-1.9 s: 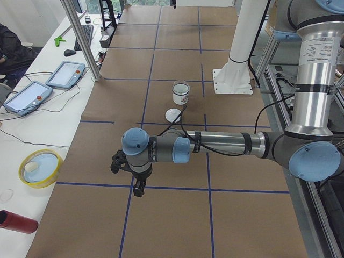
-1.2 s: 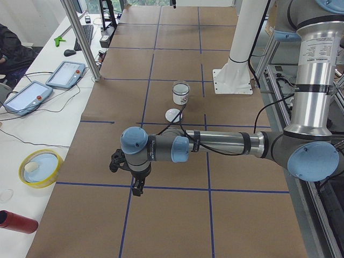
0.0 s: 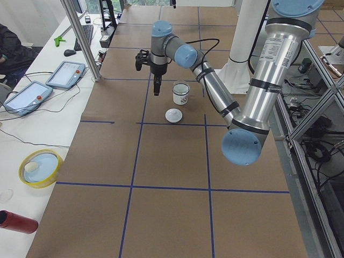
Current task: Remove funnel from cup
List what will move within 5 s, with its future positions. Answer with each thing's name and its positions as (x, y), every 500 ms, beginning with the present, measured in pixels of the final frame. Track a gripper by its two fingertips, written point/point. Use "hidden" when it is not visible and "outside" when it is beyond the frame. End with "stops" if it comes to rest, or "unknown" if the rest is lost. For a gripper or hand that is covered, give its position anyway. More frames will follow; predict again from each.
clear funnel: (181, 87) (181, 87) (181, 87) (181, 87) (181, 87) (177, 82) (172, 77) (168, 72) (148, 79) (128, 86) (124, 94)
robot's left gripper: (156, 96)/(157, 84) (175, 84)/(174, 74) (180, 82)/(179, 72) (183, 86)/(182, 77) (182, 88)/(181, 80) (182, 84)/(182, 83) (181, 75)/(181, 75) (166, 66)/(166, 66) (138, 64)/(137, 63) (118, 75)/(117, 75) (119, 91)/(118, 90)

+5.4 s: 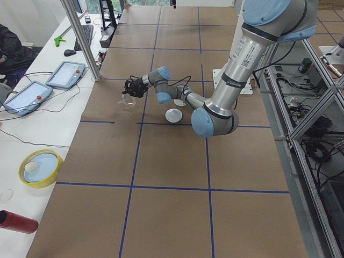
clear funnel: (128, 101) (130, 105) (131, 107) stops
robot's left gripper: (124, 94)/(123, 93) (126, 98)/(123, 94) (132, 101)/(124, 89) (141, 104)/(134, 93) (149, 101)/(144, 90) (153, 103)/(151, 92) (165, 108)/(164, 98) (172, 117)/(170, 106) (173, 118)/(172, 108) stops

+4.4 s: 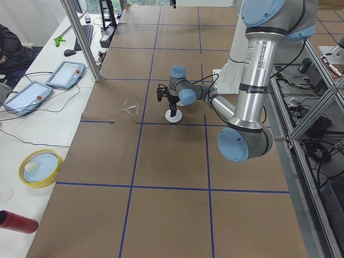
white round lid: (174, 115) (174, 115) (174, 115) (174, 115) (173, 114) (173, 110) (172, 98) (177, 92) (183, 88) stops
robot's left gripper: (172, 117)/(171, 107) (173, 117)/(172, 109) (173, 116)/(172, 109) (173, 116)/(173, 109) (174, 115)/(174, 110) (174, 111)/(174, 107) (172, 98)/(172, 94) (178, 88)/(177, 84) (183, 86)/(182, 83) stops

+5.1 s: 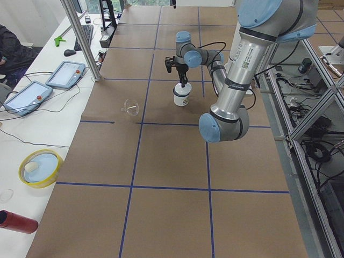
robot's left gripper: (183, 87)/(182, 84) (183, 88)/(182, 84) (184, 89)/(181, 80) (183, 90)/(180, 80) (182, 91)/(179, 82) (182, 91)/(179, 82) (182, 92)/(179, 82) (181, 92)/(179, 82) (181, 91)/(178, 81) (170, 84)/(167, 73) (150, 90)/(152, 79)

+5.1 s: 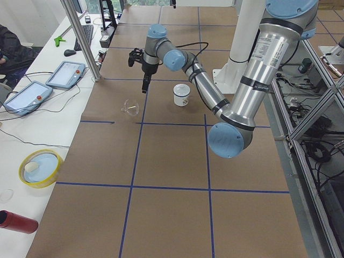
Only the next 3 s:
robot's left gripper: (143, 94)/(147, 83) (119, 126)/(127, 113) (122, 167)/(132, 151) (138, 189)/(146, 170) (142, 192)/(148, 172) (145, 193)/(151, 173) (146, 193)/(151, 174)

